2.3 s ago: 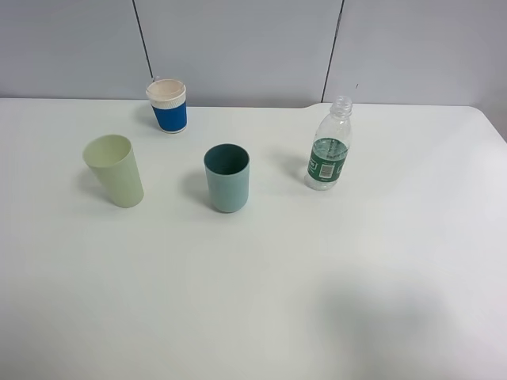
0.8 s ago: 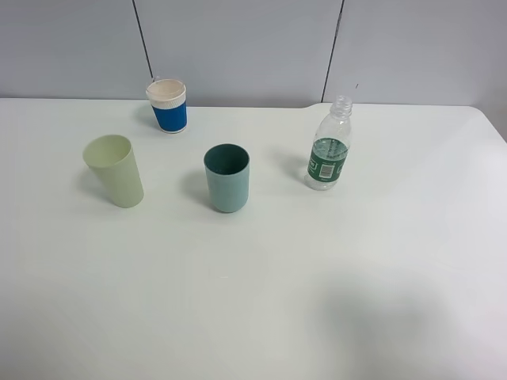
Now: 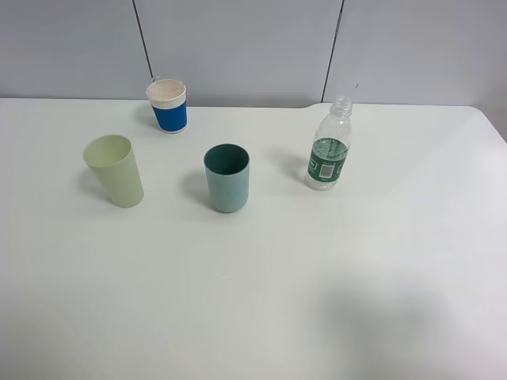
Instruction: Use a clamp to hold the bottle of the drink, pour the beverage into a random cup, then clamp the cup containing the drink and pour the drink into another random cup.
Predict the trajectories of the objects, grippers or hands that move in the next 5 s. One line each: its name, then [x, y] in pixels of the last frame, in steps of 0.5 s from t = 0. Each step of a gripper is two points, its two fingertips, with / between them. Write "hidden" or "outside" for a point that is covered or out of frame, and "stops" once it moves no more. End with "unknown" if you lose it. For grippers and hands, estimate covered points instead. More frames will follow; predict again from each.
black robot gripper: outside outside outside outside [3, 191]/[40, 226] [21, 210]/[85, 249] [84, 211]/[146, 247] [133, 211]/[193, 242] [150, 201]/[210, 228] [167, 190]/[225, 215] [183, 188]/[246, 218]

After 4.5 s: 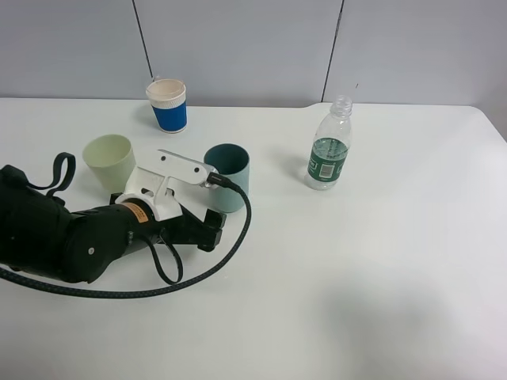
teal plastic cup: [227, 178] [227, 178] [229, 177] [238, 175] [245, 174] [253, 177] [242, 181] [179, 197] [124, 207] [91, 188] [64, 165]
black robot gripper: [168, 190]/[226, 215] [184, 188]/[247, 218] [199, 181]/[264, 213] [208, 168]/[274, 193] [221, 160]/[285, 184] [234, 169]/[278, 186] [224, 173]/[269, 189] [160, 190]/[207, 203] [105, 199]/[154, 210] [72, 184]/[123, 193] [47, 162]/[100, 168]

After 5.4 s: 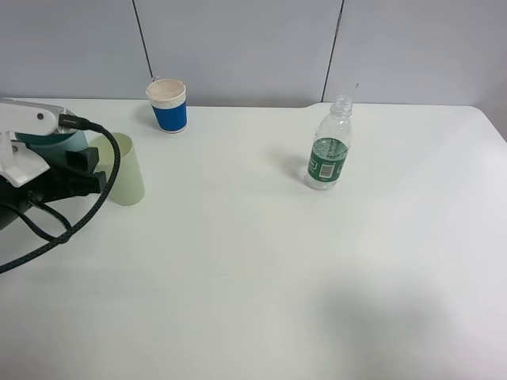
teal plastic cup: [54, 143] [30, 136] [30, 121] [38, 110] [42, 101] [44, 95] [45, 90] [43, 84] [41, 79] [43, 76] [50, 74]
black robot gripper: [42, 142]/[97, 149] [17, 133]/[72, 141] [16, 118]/[71, 131] [22, 105]/[71, 136] [27, 93]/[72, 133] [28, 78]/[70, 125] [25, 66]/[65, 120] [22, 57]/[60, 116] [19, 49]/[55, 113] [22, 43]/[53, 109] [30, 40]/[51, 105]

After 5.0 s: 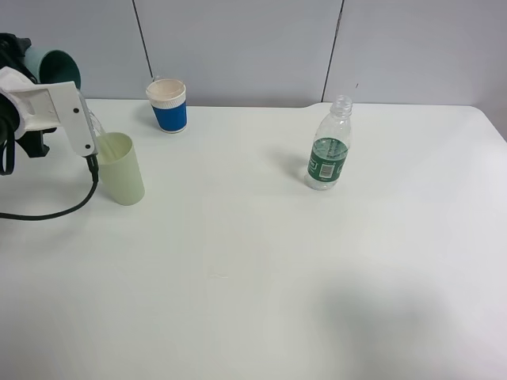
teal plastic cup: [49, 74] [58, 70] [65, 74] [71, 80] [73, 68] [88, 56] [136, 75] [167, 119] [199, 153] [195, 160] [193, 177]
black robot gripper: [29, 40]/[51, 105] [41, 35]/[52, 99] [49, 40]/[58, 102] [56, 46]/[65, 107] [52, 43]/[83, 98] [57, 41]/[120, 85] [99, 54]/[175, 95] [128, 91]/[203, 139] [167, 137]/[231, 171] [172, 148]/[224, 169] [172, 166]/[220, 183]

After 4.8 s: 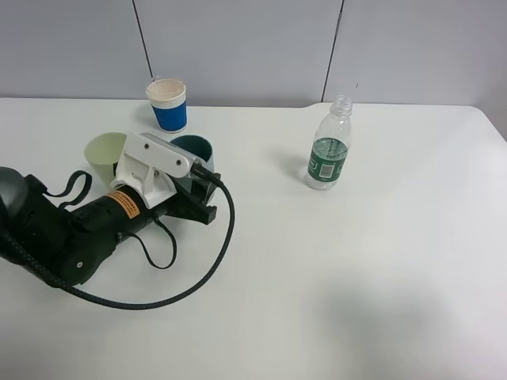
teal plastic cup: [192, 169] [195, 185] [194, 189] [193, 191] stops
black robot gripper: [170, 158]/[219, 176] [174, 174]/[221, 191] [170, 177]/[225, 198] [160, 173]/[228, 200] [155, 188]/[211, 227] [117, 176]/[180, 217] [115, 111]/[187, 163] [145, 56]/[218, 115] outside outside outside

